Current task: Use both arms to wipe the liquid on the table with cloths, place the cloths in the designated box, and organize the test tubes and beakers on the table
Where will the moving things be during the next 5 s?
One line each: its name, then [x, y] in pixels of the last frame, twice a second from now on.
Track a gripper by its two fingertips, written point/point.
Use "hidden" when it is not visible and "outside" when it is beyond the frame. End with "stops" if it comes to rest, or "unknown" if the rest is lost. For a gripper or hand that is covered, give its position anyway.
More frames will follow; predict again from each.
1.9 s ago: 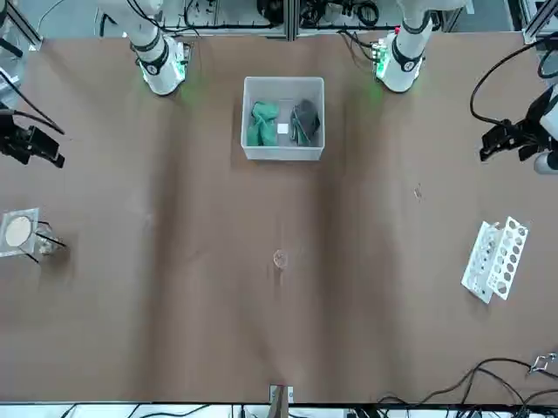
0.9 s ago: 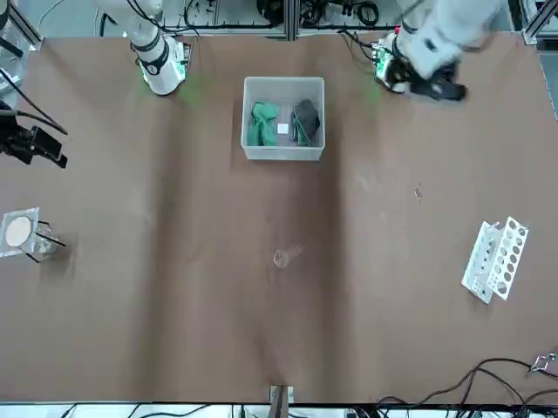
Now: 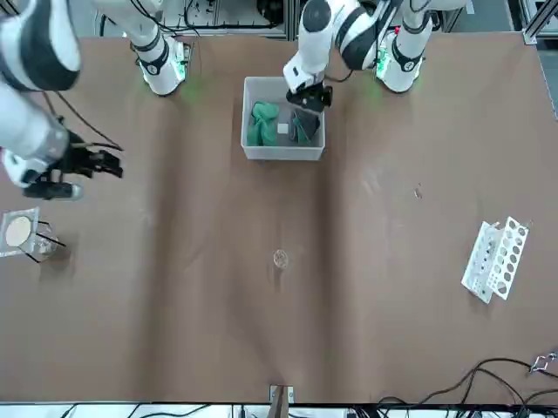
grey and green cloth: [305, 123] [305, 123] [305, 125] [304, 126] [324, 148] [346, 169] [370, 192] [382, 198] [402, 184] [429, 163] [432, 157]
left gripper: [121, 176]/[89, 176] [181, 172]/[150, 172] [213, 152]/[184, 152] [244, 132]/[218, 132] [253, 124]/[229, 125] [264, 117]/[241, 118] [274, 121]/[251, 121] [278, 128]/[255, 127] [277, 133]/[255, 130] [272, 135]/[257, 133] [267, 136]/[259, 134]
right gripper: [294, 106]/[319, 111] [292, 120]/[316, 125] [296, 125]/[311, 128] [301, 129]/[307, 131] [322, 149]/[328, 151] [345, 168]/[351, 171] [369, 189]/[374, 193] [382, 196]/[386, 201] [401, 182]/[406, 187] [429, 161]/[433, 165] [431, 156]/[435, 160]

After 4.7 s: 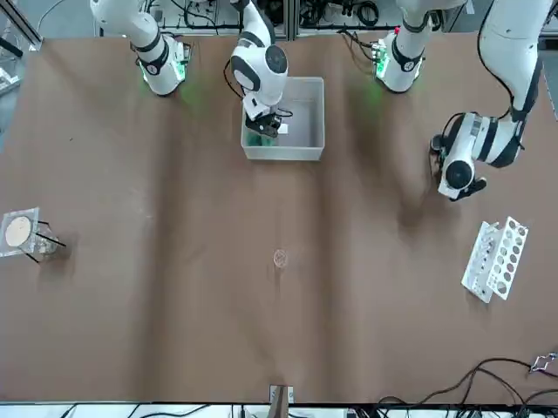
green cloth: [262, 127] [261, 129] [259, 125] [230, 142] [201, 159] [172, 177] [175, 180] [167, 195] [140, 197] [127, 200] [160, 198]
grey and green cloth: [440, 154] [427, 159] [382, 190] [399, 181] [416, 171] [433, 162] [442, 156] [423, 150] [384, 127] [330, 106] [310, 105]
left gripper: [269, 136]/[259, 133] [266, 136]/[260, 134] [266, 123]/[260, 121] [234, 140]/[229, 140] [203, 156]/[198, 158] [171, 173]/[167, 177] [176, 176]/[172, 179] [164, 189]/[161, 193] [132, 193]/[130, 198] [124, 195]/[123, 200] [173, 196]/[171, 201]
right gripper: [439, 152]/[444, 157] [425, 158]/[430, 162] [381, 189]/[385, 193] [398, 179]/[402, 183] [414, 169]/[418, 174] [431, 159]/[435, 164] [439, 152]/[443, 157] [421, 145]/[425, 149] [382, 118]/[386, 123] [330, 103]/[335, 106] [307, 104]/[312, 107]

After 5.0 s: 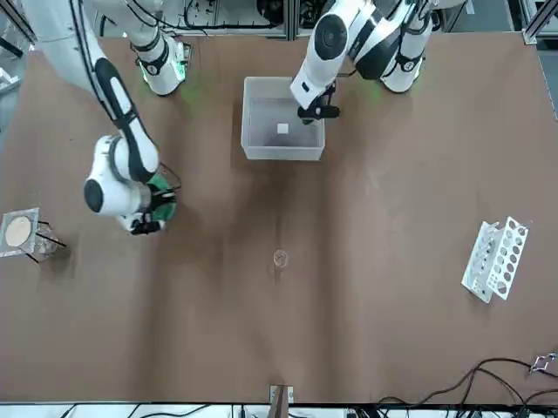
green cloth: [160, 198] [152, 187] [144, 176] [151, 184] [173, 189] [172, 186] [138, 188] [126, 202] [148, 189] [193, 163] [243, 126]
grey and green cloth: [310, 105] [307, 115] [304, 125] [304, 129] stops
left gripper: [173, 196]/[171, 201] [163, 188]/[162, 193] [154, 180]/[153, 185] [162, 185]/[161, 190] [185, 188]/[184, 193] [179, 190]/[178, 195] [143, 192]/[142, 197] [127, 195]/[127, 200] [153, 181]/[153, 186] [199, 156]/[198, 161] [250, 117]/[247, 121]
right gripper: [307, 104]/[312, 107] [301, 112]/[312, 118] [295, 120]/[311, 128] [302, 175]/[322, 186] [297, 221]/[318, 231] [291, 245]/[307, 254] [282, 255]/[296, 264] [283, 256]/[291, 264] [285, 255]/[289, 260] stops

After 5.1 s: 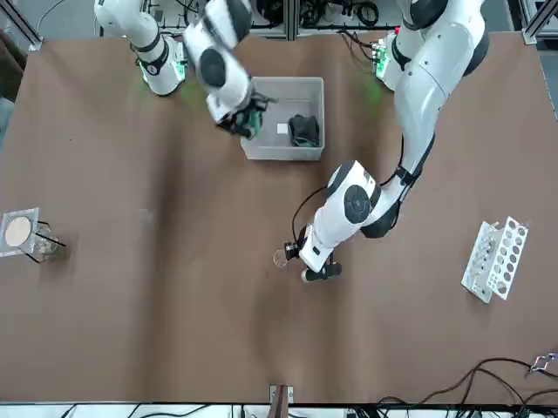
green cloth: [254, 118] [275, 96] [274, 111] [274, 124] stops
clear glass test tube: [284, 255] [284, 255] [286, 253] [289, 249] [311, 237] [357, 225] [424, 226] [492, 226] [524, 231] stops
left gripper: [261, 109]/[256, 112] [280, 89]/[275, 91] [286, 92]/[270, 97] [291, 97]/[266, 105] [275, 123]/[248, 131] [238, 164]/[210, 170] [241, 187]/[214, 202] [244, 210]/[217, 235] [246, 226]/[228, 261] [263, 230]/[254, 266] [270, 233]/[262, 268]
right gripper: [285, 252]/[289, 257] [285, 252]/[289, 257] [287, 248]/[291, 254] [290, 243]/[293, 248] [311, 231]/[315, 236] [357, 220]/[361, 226] [428, 220]/[432, 225] [499, 219]/[502, 225] [528, 225]/[532, 230] [535, 229]/[539, 234] [531, 229]/[535, 235]

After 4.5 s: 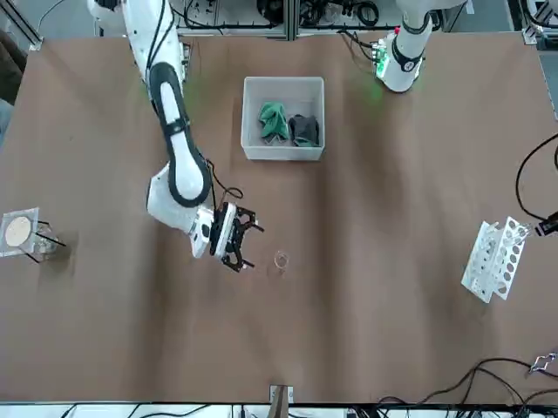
clear glass beaker: [281, 259] [281, 259] [281, 259] [281, 259] [281, 259] [281, 259] [282, 256] [281, 256] [264, 266] [216, 271] [152, 249]
left gripper: [263, 230]/[254, 266] [270, 233]/[262, 268] [278, 236]/[269, 271] [284, 239]/[277, 274] [289, 240]/[281, 274] [289, 241]/[283, 273] [290, 245]/[285, 268] [288, 249]/[285, 268] [272, 258]/[269, 278] [226, 260]/[225, 281] [160, 239]/[161, 259]
right gripper: [535, 229]/[539, 234] [531, 229]/[535, 235] [527, 230]/[531, 236] [524, 229]/[527, 236] [521, 226]/[526, 237] [515, 195]/[548, 193] [502, 166]/[542, 164] [495, 160]/[536, 159] [494, 165]/[535, 164] [495, 169]/[536, 168] [495, 170]/[536, 169]

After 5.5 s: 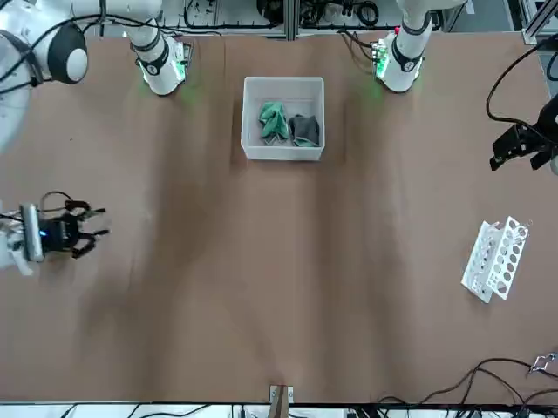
clear glass beaker: [95, 222] [51, 203] [23, 198] [14, 211] [11, 213] [13, 212] stops
left gripper: [106, 211]/[109, 232] [63, 192]/[63, 214] [36, 188]/[33, 209] [26, 204]/[16, 223] [22, 203]/[11, 224] [26, 200]/[11, 225] [25, 195]/[8, 226] outside outside outside [92, 233]/[75, 275]

